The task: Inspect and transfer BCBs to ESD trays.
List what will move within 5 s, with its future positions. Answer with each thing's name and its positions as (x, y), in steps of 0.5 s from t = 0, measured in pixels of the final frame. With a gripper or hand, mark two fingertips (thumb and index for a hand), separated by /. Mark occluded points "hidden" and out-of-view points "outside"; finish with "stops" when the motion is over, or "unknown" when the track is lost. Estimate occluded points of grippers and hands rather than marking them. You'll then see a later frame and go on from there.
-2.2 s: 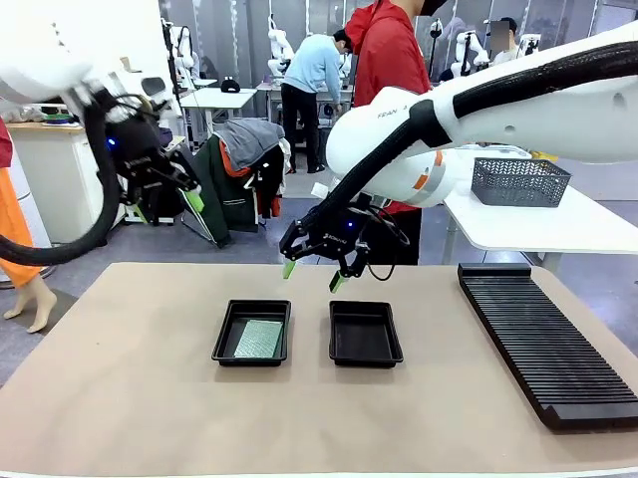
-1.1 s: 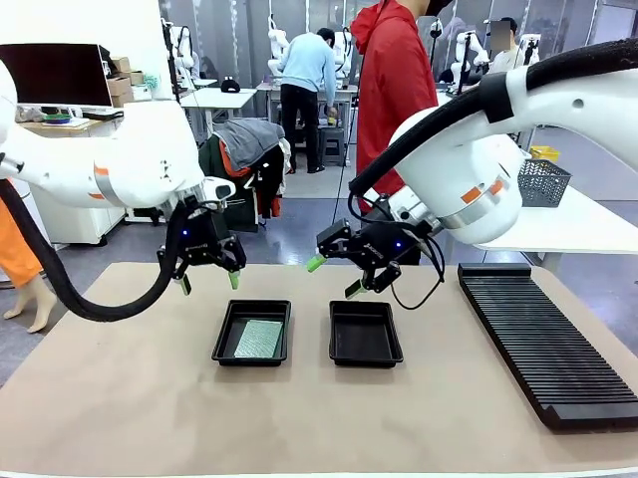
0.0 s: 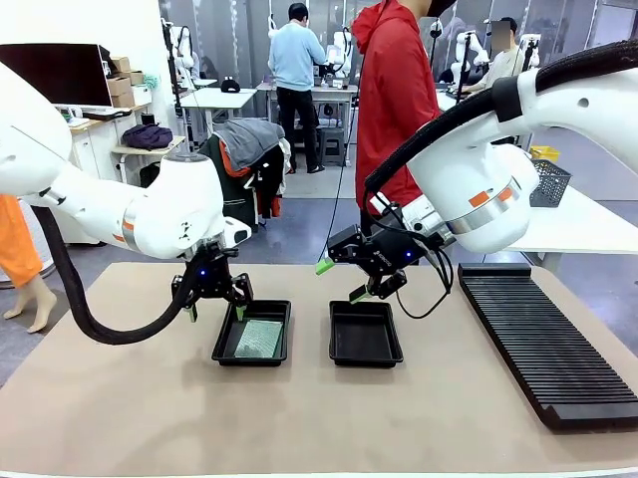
green circuit board: hidden hidden hidden hidden (552, 303) (549, 323) (549, 329) stops
hand on the left: outside outside (419, 179)/(421, 187) (398, 181)/(403, 191) (381, 204)/(381, 214) (377, 211)/(374, 221) (361, 226)/(356, 234) (353, 234)/(348, 241) (348, 239)/(342, 247) (345, 242)/(339, 250) outside
hand on the right: outside outside outside outside (553, 285)/(562, 293) (548, 308)/(555, 315) (550, 277)/(562, 284) outside outside outside outside
robot's left gripper: (238, 318)/(196, 319) (237, 324)/(196, 324) (237, 324)/(197, 324) (238, 324)/(197, 324) (239, 327)/(204, 327) (237, 330)/(208, 330) (233, 331)/(213, 330) (229, 330)/(218, 330) (225, 329)/(222, 329) stops

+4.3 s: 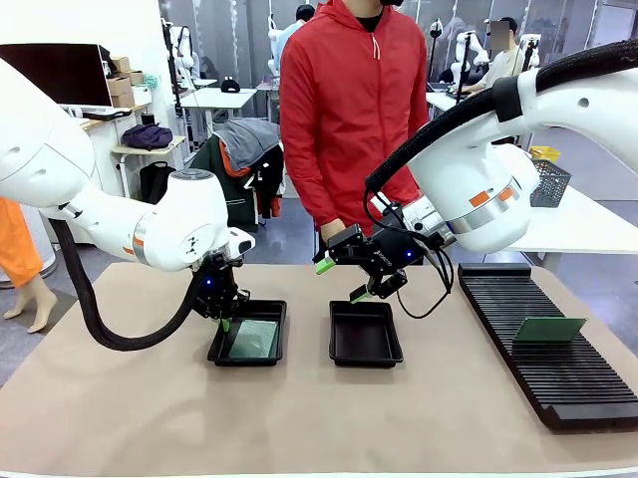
black plastic tray: (249, 332) (245, 331) (241, 331) (236, 331) (192, 321) (144, 318) (113, 324) (113, 328) (113, 332) stops
green circuit board: (253, 339) (249, 339) (245, 339) (240, 339) (199, 329) (152, 327) (122, 332) (122, 336) (122, 340) stops
robot's left gripper: (224, 328)/(223, 328) (225, 328)/(223, 329) (224, 328)/(223, 328) (213, 326)/(211, 326) (174, 315)/(173, 316) (117, 312)/(116, 312) (92, 320)/(91, 321) (92, 330)/(91, 330) (94, 331)/(93, 331) (107, 324)/(75, 331) (96, 321)/(64, 324)

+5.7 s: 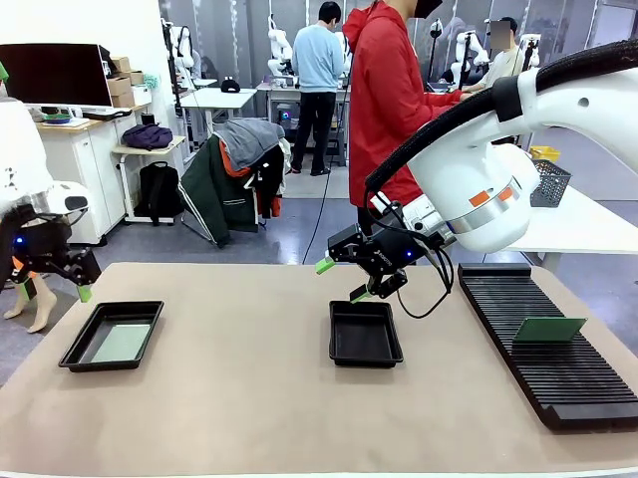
hand on the left: outside outside outside outside outside outside (493, 118)/(498, 122) (496, 120)/(501, 123) (479, 117)/(486, 127) (462, 137)/(467, 149) (439, 172)/(441, 182)
hand on the right: (467, 92)/(474, 95) outside outside outside outside outside (465, 114)/(472, 118) (469, 114)/(476, 118) (471, 108)/(477, 112) (479, 138)/(491, 138) outside
robot's right gripper: (349, 297)/(318, 269) (349, 297)/(318, 269) (349, 297)/(318, 269) (349, 297)/(318, 269) (349, 297)/(318, 269) (351, 295)/(320, 268) (417, 290)/(384, 269) (551, 271)/(526, 273) outside outside outside

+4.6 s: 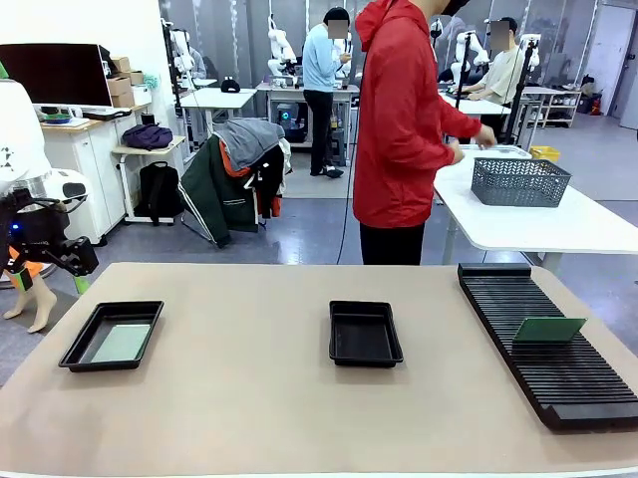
hand on the left: (459, 142)/(464, 154) (434, 179)/(435, 189) (409, 215)/(406, 223) (391, 232)/(386, 240) (378, 236)/(372, 244) (409, 238)/(404, 245) (437, 244)/(432, 251) (439, 244)/(434, 251) (434, 233)/(429, 241) (429, 223)/(424, 231) (426, 223)/(421, 231)
robot's right gripper: outside outside outside outside outside (611, 268)/outside (586, 283)/(616, 322) (565, 299)/(589, 335) (553, 311)/(575, 346) (547, 315)/(568, 350) (549, 317)/(566, 347)

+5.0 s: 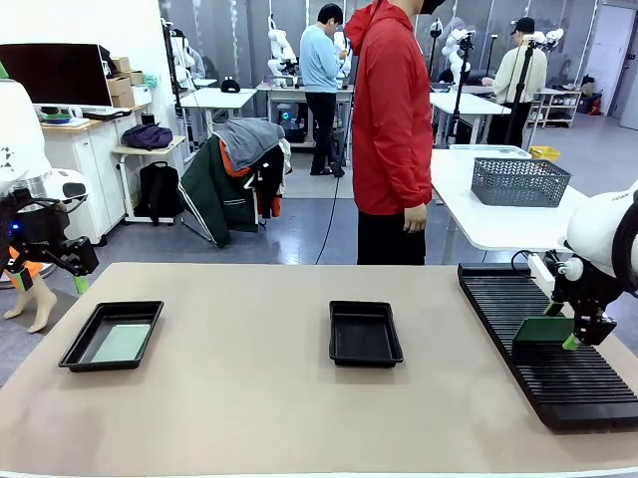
green circuit board: (549, 330) (549, 330) (549, 330) (549, 330) (549, 330) (550, 330) (552, 330) (563, 320) (598, 286) (614, 265) (630, 243)
hand on the left: (426, 223)/(421, 231) (421, 224)/(416, 231) (420, 225)/(415, 232) (425, 229)/(420, 236) (422, 235)/(416, 242) (425, 237)/(417, 245) (431, 236)/(424, 244) (428, 238)/(422, 246) stops
robot's right gripper: (549, 317)/(566, 347) (547, 320)/(560, 345) (548, 323)/(558, 341) (549, 324)/(557, 338) (550, 326)/(554, 335) (553, 329)/(555, 331) (556, 329)/(556, 329) (564, 319)/(565, 319) (608, 280)/(609, 280) outside outside

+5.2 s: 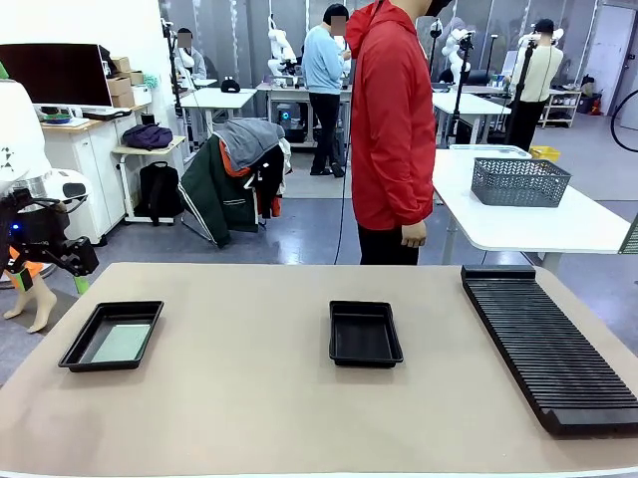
green circuit board: (636, 235) (636, 235) (636, 235) (577, 238) (518, 241) (451, 246) (392, 261) (363, 281) (355, 298) (352, 311) (351, 320)
hand on the left: (426, 240)/(420, 247) (424, 240)/(418, 247) (423, 240)/(417, 247) (423, 240)/(417, 247) (424, 239)/(418, 246) (425, 237)/(419, 244) (424, 229)/(418, 237) (425, 221)/(419, 229) (425, 218)/(419, 226) stops
robot's right gripper: outside outside outside (631, 233)/(631, 234) (548, 238)/(547, 238) (452, 242)/(451, 241) (390, 259)/(389, 258) (364, 281)/(363, 280) (355, 300)/(354, 299) (354, 309)/(353, 309) (353, 321)/(352, 320)

